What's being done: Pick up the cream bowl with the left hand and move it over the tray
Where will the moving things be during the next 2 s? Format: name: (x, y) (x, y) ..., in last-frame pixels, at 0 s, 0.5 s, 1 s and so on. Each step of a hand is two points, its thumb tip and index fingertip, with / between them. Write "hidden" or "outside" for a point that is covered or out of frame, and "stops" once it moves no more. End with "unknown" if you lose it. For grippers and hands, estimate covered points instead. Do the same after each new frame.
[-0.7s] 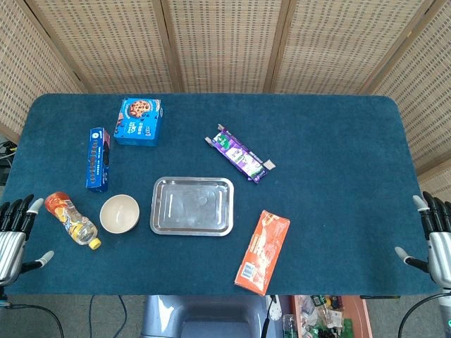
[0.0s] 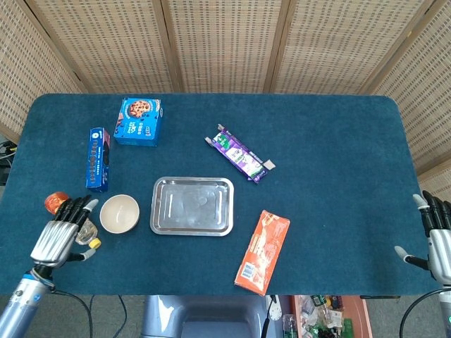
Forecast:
cream bowl: (119, 214) (119, 214) (121, 210) (148, 197) (183, 198)
left robot hand: (94, 251)/(97, 201) (113, 238)/(117, 218) (116, 229)/(117, 223) (140, 216)/(141, 213) (173, 217)/(175, 213)

